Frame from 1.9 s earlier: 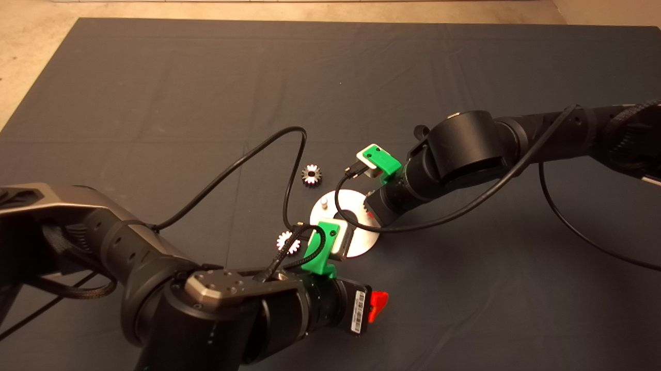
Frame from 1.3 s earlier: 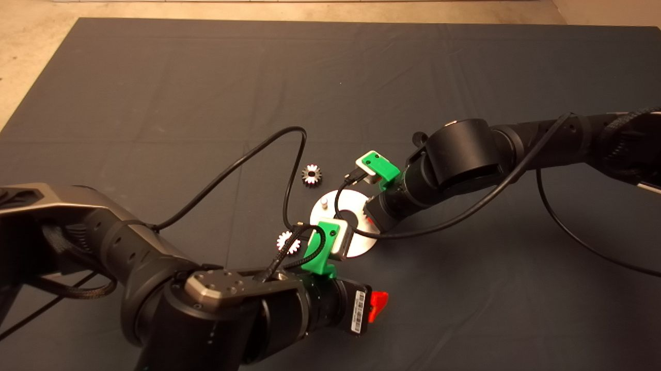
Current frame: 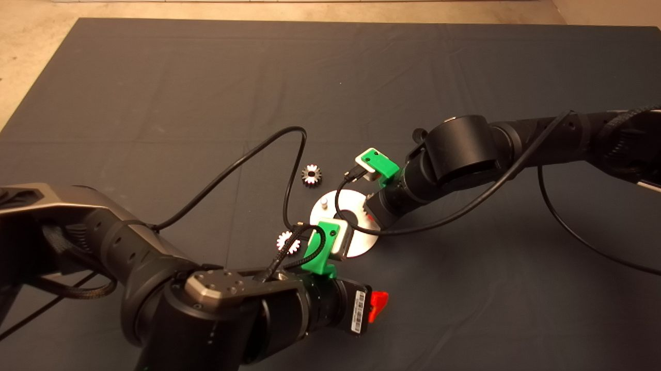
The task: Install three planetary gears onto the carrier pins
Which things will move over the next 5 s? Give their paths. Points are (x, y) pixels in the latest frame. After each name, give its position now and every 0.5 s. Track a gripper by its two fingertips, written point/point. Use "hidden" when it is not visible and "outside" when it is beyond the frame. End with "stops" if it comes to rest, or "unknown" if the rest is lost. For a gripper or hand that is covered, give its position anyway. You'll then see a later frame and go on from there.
robot's left gripper: (334, 283)/(380, 295) (334, 283)/(380, 295) (335, 281)/(381, 293) (335, 281)/(381, 293) (335, 281)/(381, 293) (335, 280)/(381, 292) (336, 279)/(382, 290) (335, 278)/(381, 289) (325, 274)/(370, 284) (305, 273)/(346, 289) (288, 272)/(328, 292)
robot's right gripper: (373, 214)/(382, 206) (372, 212)/(382, 204) (372, 212)/(382, 204) (371, 213)/(381, 206) (371, 214)/(381, 205) (372, 214)/(385, 204) (371, 219)/(388, 205) (373, 226)/(394, 207) (438, 237)/(461, 216) (507, 239)/(536, 226) (458, 274)/(482, 258)

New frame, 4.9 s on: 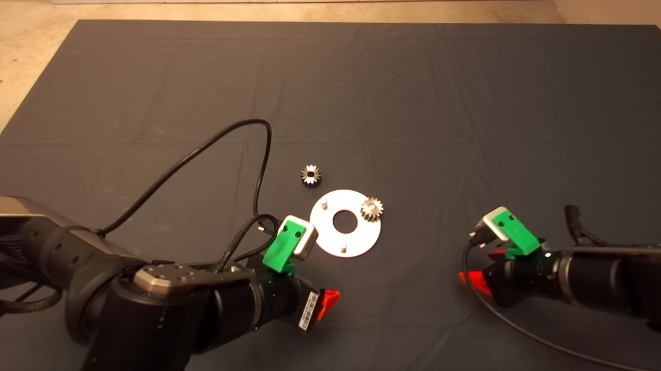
robot's left gripper: (291, 273)/(331, 292) (277, 265)/(315, 287) (270, 248)/(305, 269) (259, 239)/(293, 258) (259, 237)/(293, 255) (262, 236)/(297, 254) (267, 237)/(301, 255) (268, 238)/(300, 255) (273, 237)/(300, 251) (276, 238)/(297, 249) (280, 241)/(296, 249)
robot's right gripper: (460, 274)/(485, 258) (456, 271)/(480, 256) (466, 270)/(489, 255) (470, 269)/(493, 255) (469, 269)/(492, 255) (470, 269)/(493, 255) (470, 269)/(493, 255) (475, 268)/(498, 255) stops

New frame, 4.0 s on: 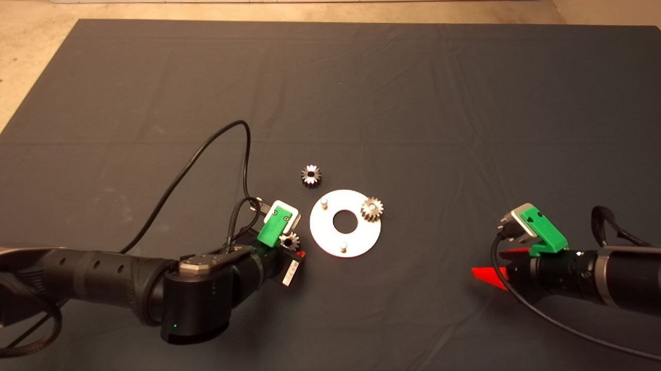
silver metal gear: (288, 243) (289, 242) (289, 241) (289, 241) (289, 241) (296, 250) (315, 259) (333, 256) (344, 247) stops
robot's left gripper: (273, 237)/(300, 251) (276, 238)/(297, 249) (280, 241)/(296, 249) (281, 241)/(295, 249) (282, 242)/(294, 248) (291, 251)/(300, 257) (310, 260)/(319, 267) (334, 253)/(343, 261) (339, 243)/(347, 251) stops

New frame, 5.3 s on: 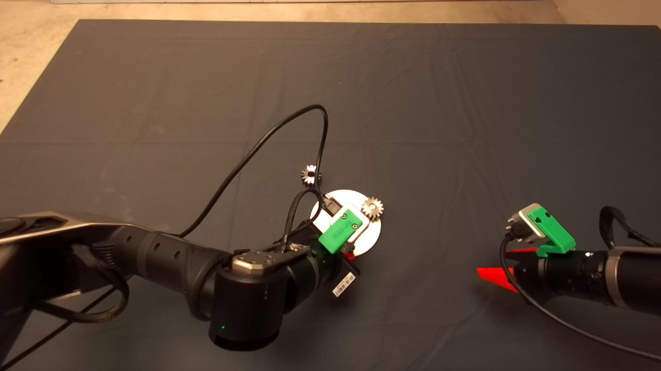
robot's left gripper: (339, 242)/(347, 249) (340, 245)/(348, 252) (340, 244)/(347, 251) (340, 241)/(347, 248) (340, 241)/(348, 248) (339, 240)/(349, 249) (337, 237)/(351, 251) (336, 236)/(356, 255) (328, 239)/(353, 264) (262, 196)/(286, 217) (233, 183)/(258, 203)

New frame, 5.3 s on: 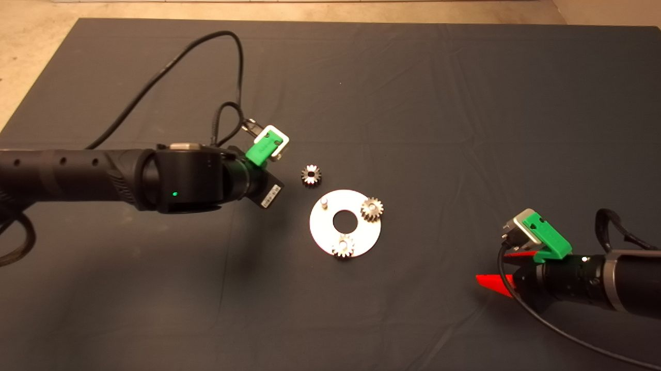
robot's left gripper: (254, 168)/(278, 185) (263, 167)/(286, 183) (284, 162)/(307, 177) (289, 164)/(313, 177) (299, 165)/(323, 179) (301, 166)/(325, 180) (300, 170)/(323, 184) (299, 172)/(322, 185) (300, 169)/(321, 181) (303, 172)/(321, 182) (306, 173)/(320, 181)

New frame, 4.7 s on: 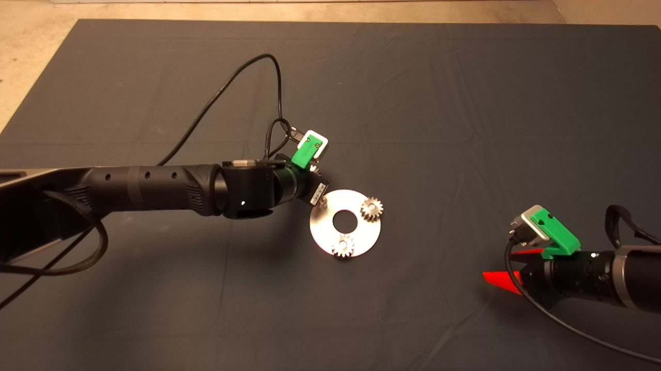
silver metal gear: (311, 175) (311, 175) (311, 174) (311, 174) (303, 179) (298, 173) (306, 171) (315, 175) (320, 185) (321, 190) (321, 194)
robot's left gripper: (304, 172)/(321, 181) (306, 173)/(319, 180) (308, 174)/(320, 181) (308, 175)/(318, 181) (297, 186)/(307, 192) (290, 174)/(300, 180) (301, 172)/(311, 179) (309, 176)/(319, 184) (316, 190)/(325, 197) stops

